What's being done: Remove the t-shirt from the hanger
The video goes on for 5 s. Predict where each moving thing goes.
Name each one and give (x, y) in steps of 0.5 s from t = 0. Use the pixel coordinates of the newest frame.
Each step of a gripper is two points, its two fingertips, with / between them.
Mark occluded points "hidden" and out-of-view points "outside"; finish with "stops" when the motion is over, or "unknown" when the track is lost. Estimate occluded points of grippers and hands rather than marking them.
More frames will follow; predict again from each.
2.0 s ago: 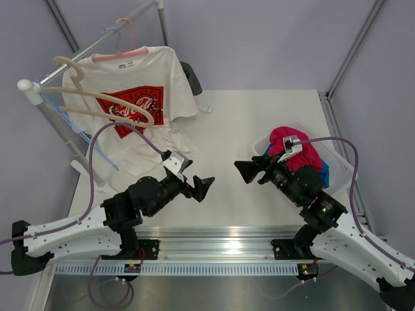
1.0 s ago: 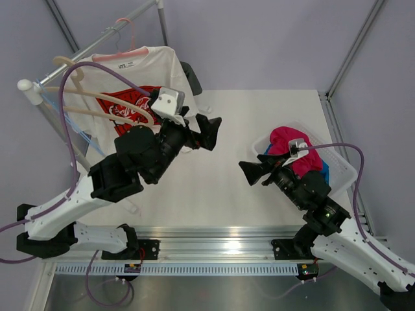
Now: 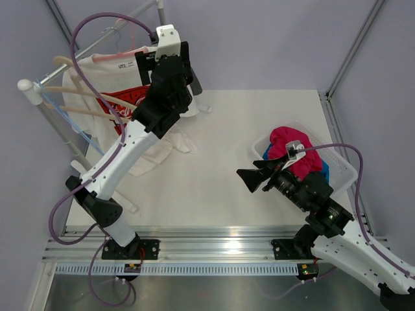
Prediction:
robot's left gripper: (144, 62)/(171, 56) (134, 52)/(158, 42) (146, 50)/(168, 40) (148, 56)/(168, 46) (144, 66)/(162, 56) (134, 72)/(151, 62) (128, 76)/(146, 67) (130, 59)/(150, 45) (159, 62)/(179, 56) (162, 65)/(180, 61) (163, 69)/(173, 66)
robot's right gripper: (238, 170)/(254, 162) (234, 174)/(248, 164) (232, 176)/(246, 167) stops

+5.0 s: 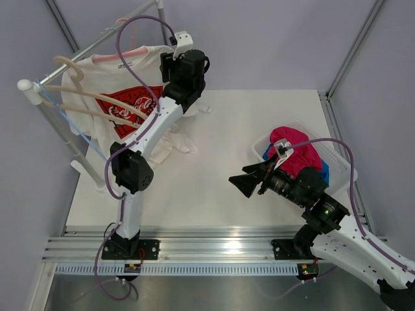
white printed t-shirt: (130, 107) (127, 110) (128, 115) (128, 116) (132, 117) (129, 117) (129, 117) (129, 117) (128, 116) (128, 115) (130, 112)
thick pink plastic hanger: (121, 58) (116, 62) (106, 70) (106, 72) (106, 72) (106, 72) (106, 72) (106, 72) (105, 72) (105, 71) (108, 66)
robot's left gripper: (160, 68)/(174, 64) (165, 78)/(165, 78) (155, 89)/(155, 89) (141, 98)/(147, 97) (130, 94)/(155, 84) (127, 77)/(151, 60) (134, 71)/(155, 54) (132, 75)/(149, 60) (131, 81)/(147, 67) (128, 82)/(142, 70) (132, 80)/(136, 77)
robot's right gripper: (230, 178)/(243, 168) (230, 177)/(243, 168) (227, 174)/(241, 166) (224, 173)/(240, 166) (225, 171)/(242, 164) stops

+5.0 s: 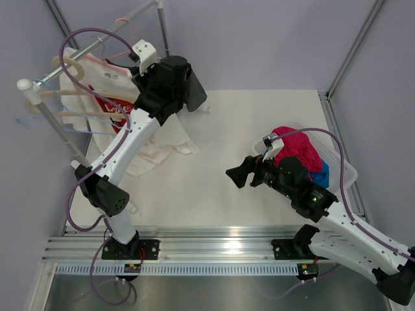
white printed t-shirt: (129, 112) (137, 110) (136, 111) (137, 123) (140, 132) (143, 141) (164, 149) (187, 161) (201, 176) (215, 186) (222, 190)
thick pink plastic hanger: (108, 67) (119, 61) (112, 63) (111, 74) (113, 83) (119, 91) (158, 114) (191, 135) (219, 164) (243, 180) (259, 181)
robot's left gripper: (132, 80)/(136, 76) (136, 77)/(136, 76) (129, 76)/(130, 76) (126, 92)/(127, 91) (123, 103)/(124, 103) (123, 117)/(124, 116) (150, 143)/(151, 143) (170, 169)/(171, 169) (186, 190)/(186, 191) (214, 199)/(214, 200) (233, 195)/(233, 196)
robot's right gripper: (227, 171)/(245, 164) (227, 170)/(245, 164) (228, 169)/(246, 163) (229, 168)/(247, 162) (231, 166)/(250, 160) (229, 170)/(248, 163) (229, 169)/(248, 160) (246, 170)/(263, 156) (276, 172)/(285, 148) (253, 176)/(264, 158) (254, 172)/(267, 159)

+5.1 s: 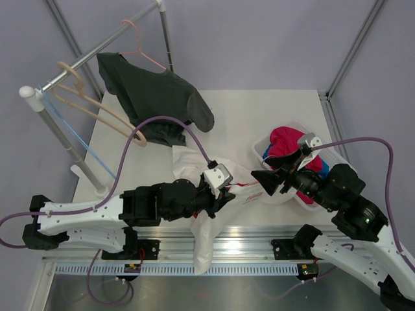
white printed t-shirt: (222, 190) (223, 190) (224, 189) (229, 186) (230, 187) (229, 189) (228, 193) (229, 189) (230, 172) (231, 169) (230, 168)
thick pink plastic hanger: (261, 181) (261, 181) (262, 179) (263, 178) (265, 176) (265, 170) (254, 149) (240, 133) (232, 105) (227, 93) (221, 90)
robot's left gripper: (235, 195)/(235, 196) (233, 191)/(234, 192) (228, 183)/(239, 196) (212, 181)/(226, 200) (203, 190)/(203, 190) (185, 183)/(185, 183) (184, 186)/(184, 186) (208, 172)/(208, 172) (208, 157)/(208, 157) (213, 157)/(213, 157) (214, 163)/(214, 163)
robot's right gripper: (252, 171)/(265, 159) (253, 160)/(258, 157) (252, 158)/(256, 156) (260, 153)/(262, 152) (264, 150)/(266, 149) (275, 144)/(277, 143) (282, 136)/(282, 136) (250, 122)/(251, 122) (250, 92)/(250, 92) (247, 76)/(248, 76) (240, 76)/(240, 75)

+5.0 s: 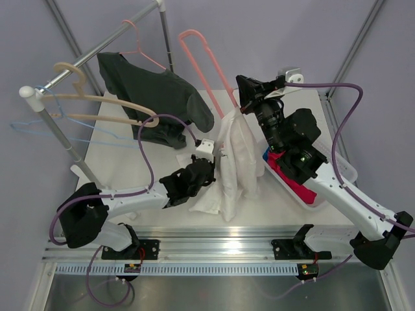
white printed t-shirt: (230, 168) (230, 170) (231, 171) (233, 173) (233, 174) (234, 178) (234, 179) (232, 182) stops
thick pink plastic hanger: (222, 89) (215, 92) (217, 93) (228, 92) (230, 93) (221, 105) (212, 93) (226, 80) (259, 117) (291, 173) (275, 203)
robot's left gripper: (214, 163)/(214, 163) (217, 164)/(217, 164) (209, 167)/(230, 174) (227, 156)/(247, 170) (241, 161)/(247, 166) (253, 169)/(253, 169) (248, 172)/(248, 172) (232, 174)/(232, 174) (210, 161)/(229, 167) (215, 158)/(230, 174) (216, 158)/(226, 183)
robot's right gripper: (240, 76)/(240, 75) (232, 75)/(233, 75) (234, 71)/(234, 71) (248, 74)/(249, 74) (250, 75)/(250, 74) (243, 74)/(243, 74) (238, 68)/(238, 68) (264, 50)/(264, 50) (289, 85)/(289, 85) (311, 145)/(312, 145) (265, 177)/(265, 176)

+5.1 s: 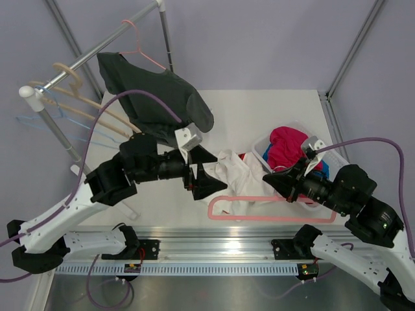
thick pink plastic hanger: (272, 207) (261, 201) (259, 199) (253, 195) (247, 205) (212, 183) (184, 161) (170, 149) (163, 124) (150, 107) (123, 92)
robot's left gripper: (219, 161)/(228, 185) (237, 188)/(241, 205) (241, 198)/(241, 198) (237, 192)/(237, 192) (231, 203)/(231, 203) (195, 184)/(195, 184) (180, 160)/(180, 160) (166, 156)/(166, 156) (172, 130)/(172, 130) (154, 115)/(154, 115) (131, 100)/(131, 100)
robot's right gripper: (264, 176)/(264, 176) (250, 170)/(250, 170) (248, 170)/(248, 170) (244, 170)/(259, 154) (250, 164)/(268, 150) (289, 159)/(309, 150) (292, 161)/(312, 153) (304, 162)/(323, 154) (287, 161)/(310, 154) (280, 160)/(303, 152) (291, 170)/(310, 159)

